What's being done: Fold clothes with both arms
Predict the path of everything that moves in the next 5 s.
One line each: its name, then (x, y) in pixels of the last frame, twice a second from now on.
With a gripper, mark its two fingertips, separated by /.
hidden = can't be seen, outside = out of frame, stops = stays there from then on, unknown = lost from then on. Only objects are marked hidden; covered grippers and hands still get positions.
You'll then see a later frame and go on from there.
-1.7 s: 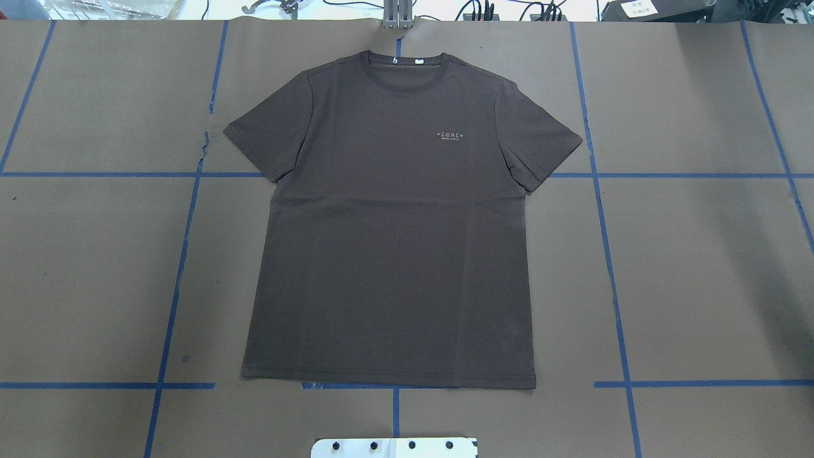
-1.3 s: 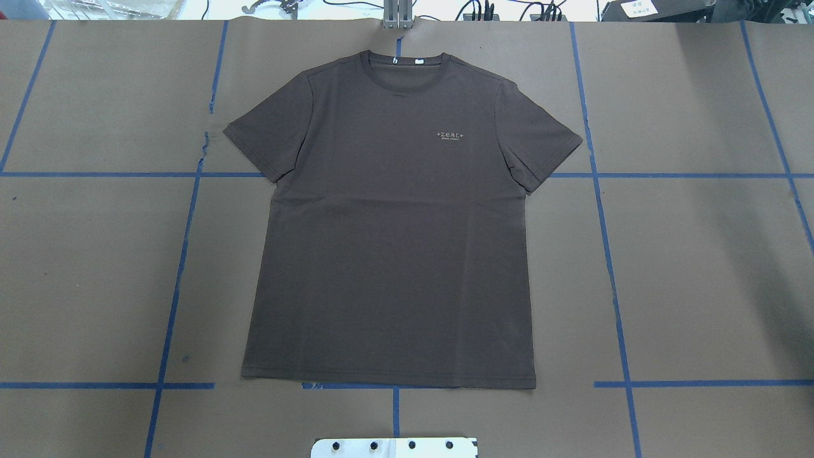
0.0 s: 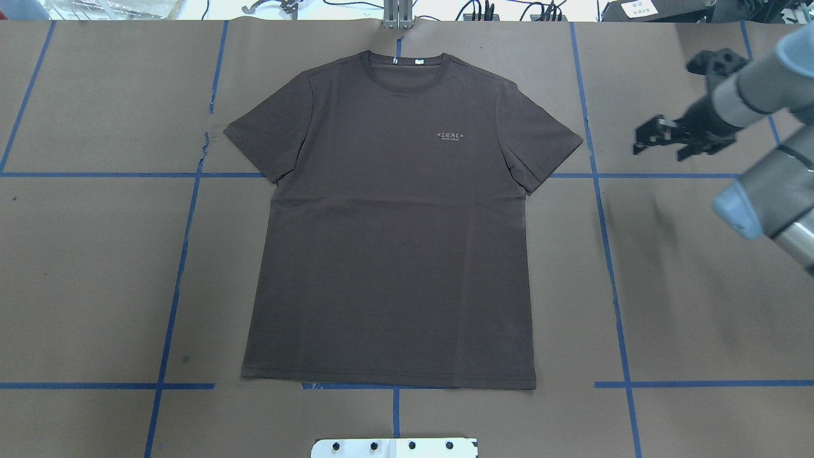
robot's right gripper: (637, 152)/(679, 157) (571, 135)/(609, 144) (561, 140)/(593, 148) (561, 138)/(588, 144) (565, 138)/(585, 143) (572, 139)/(573, 139) (532, 130)/(533, 130) (495, 116)/(496, 116) (478, 109)/(483, 110) (459, 106)/(495, 116) (479, 111)/(521, 126)

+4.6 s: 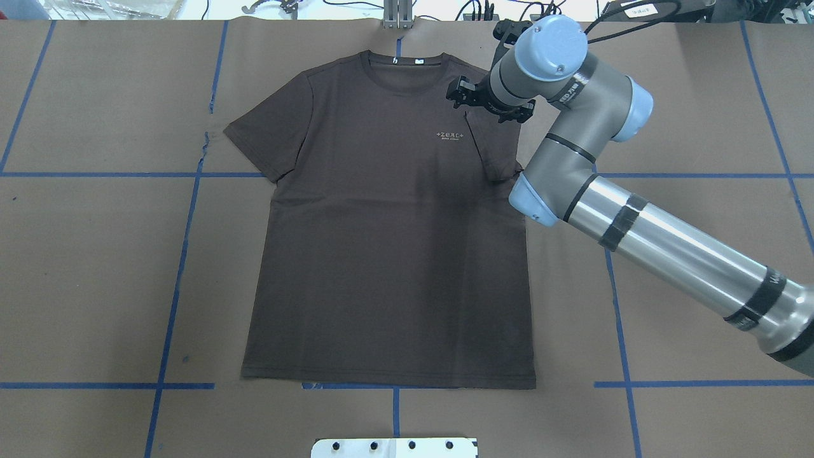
robot's left gripper: outside outside/(2, 118) (87, 113)/(133, 110) (166, 121)/(208, 118) (199, 122)/(236, 119) (210, 129)/(241, 128) (214, 133)/(242, 132) (217, 133)/(241, 132) (220, 132)/(242, 132) (221, 129)/(242, 128) (225, 126)/(239, 126)
robot's right gripper: (460, 107)/(499, 120) (484, 111)/(525, 125) (515, 104)/(557, 121) (530, 110)/(572, 128) stops

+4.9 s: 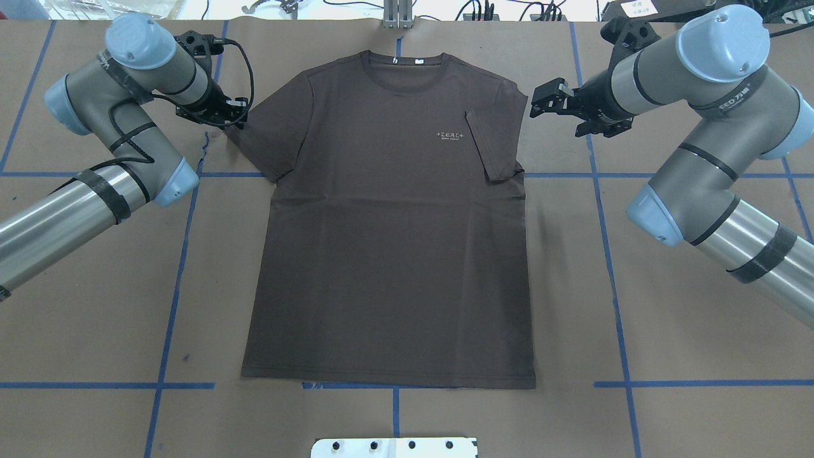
robot's left gripper: (223, 127)/(241, 126) (235, 124)/(236, 124) (278, 108)/(279, 108) (305, 110)/(306, 110) (321, 114)/(321, 114) (310, 126)/(334, 119) (304, 154)/(333, 143) (280, 183)/(310, 172) (279, 189)/(309, 177) stops
robot's right gripper: (533, 115)/(575, 132) (533, 116)/(574, 133) (532, 112)/(574, 129) (535, 111)/(578, 129) (537, 114)/(579, 132) (521, 127)/(564, 146) (470, 215)/(514, 238) (471, 329)/(509, 354) (517, 358)/(548, 381) (525, 370)/(551, 390) (526, 378)/(542, 390)

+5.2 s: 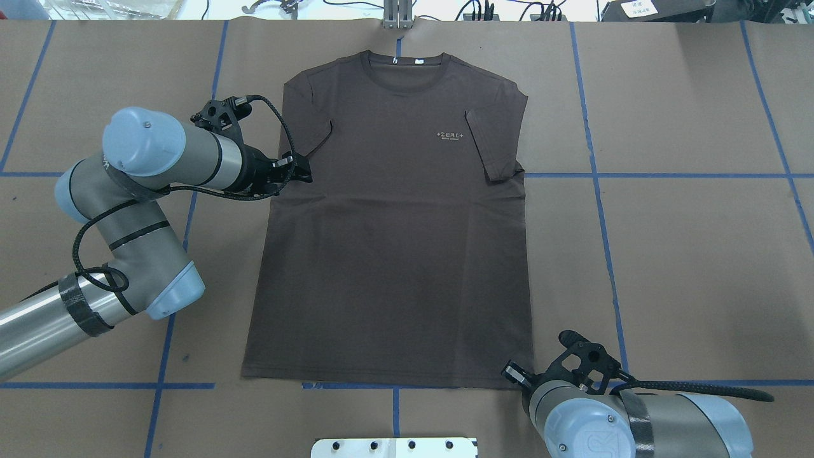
dark brown T-shirt: (394, 225) (394, 225) (394, 226) (394, 227) (394, 228) (394, 228) (394, 228) (394, 228) (394, 228) (394, 229) (393, 252)
robot's left gripper: (278, 189)/(309, 178) (278, 189)/(309, 176) (248, 254)/(280, 240) (242, 358)/(276, 343) (238, 378)/(270, 364) (233, 377)/(264, 363) (234, 377)/(259, 366) (236, 375)/(253, 368) (245, 372)/(245, 372) (241, 373)/(242, 373) (243, 417)/(244, 417)
robot's right gripper: (526, 378)/(541, 389) (530, 383)/(531, 383) (528, 382)/(529, 383) (529, 389)/(530, 389) (531, 389)/(532, 390) (531, 389)/(531, 389) (531, 388)/(532, 389) (531, 388)/(532, 389) (531, 388)/(532, 389) (532, 387)/(533, 388) (552, 397)/(553, 397)

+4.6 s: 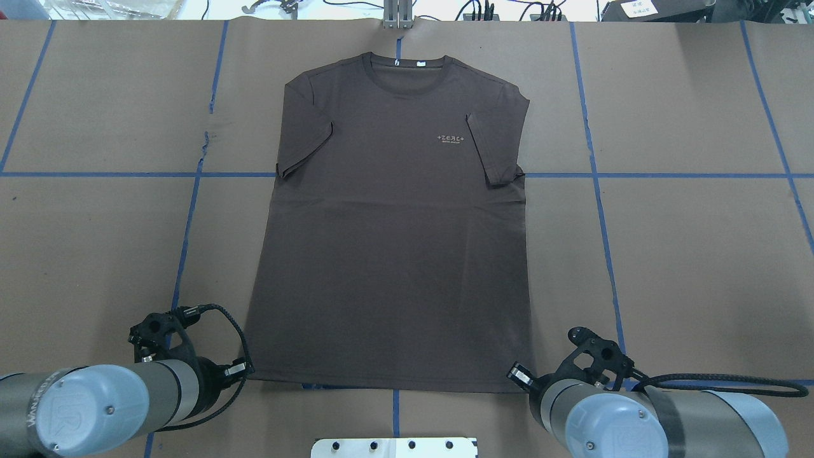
dark brown T-shirt: (394, 229) (392, 257) (390, 269) (389, 241) (387, 212) (386, 202) (384, 186) (388, 181) stops
robot's left gripper: (239, 375)/(240, 375) (245, 432)/(246, 432) (247, 456)/(248, 456) (244, 337)/(245, 337) (248, 220)/(248, 220) (248, 156)/(248, 156) (249, 147)/(250, 147) (252, 142)/(252, 142) (253, 141)/(253, 141) (251, 143)/(261, 138) (260, 159)/(278, 150)
robot's right gripper: (534, 387)/(535, 388) (554, 402)/(555, 402) (563, 391)/(564, 391) (530, 295)/(531, 295) (515, 200)/(516, 201) (500, 141)/(501, 141) (497, 122)/(498, 122) (498, 107)/(499, 108) (497, 107)/(498, 107) (484, 107)/(502, 113) (481, 139)/(525, 154)

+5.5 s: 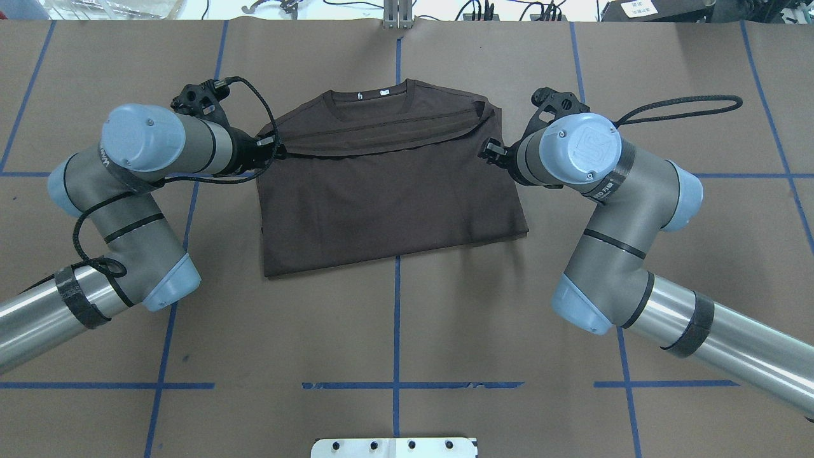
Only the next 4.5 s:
dark brown T-shirt: (388, 181) (388, 181) (388, 181) (388, 181) (388, 181) (396, 191) (415, 218) (449, 281) (467, 322) (467, 322)
robot's left gripper: (264, 163)/(282, 154) (266, 161)/(285, 152) (266, 160)/(285, 152) (267, 158)/(285, 150) (267, 154)/(286, 145) (266, 150)/(285, 141) (267, 149)/(286, 139) (273, 148)/(292, 138) (285, 194)/(305, 178) (281, 271)/(303, 254)
robot's right gripper: (492, 161)/(528, 176) (506, 189)/(529, 203) (510, 209)/(532, 223) (518, 221)/(538, 234) (521, 227)/(526, 230) (519, 226)/(520, 226) (543, 290)/(544, 291) (558, 429)/(559, 429) outside (552, 365)/(607, 400)

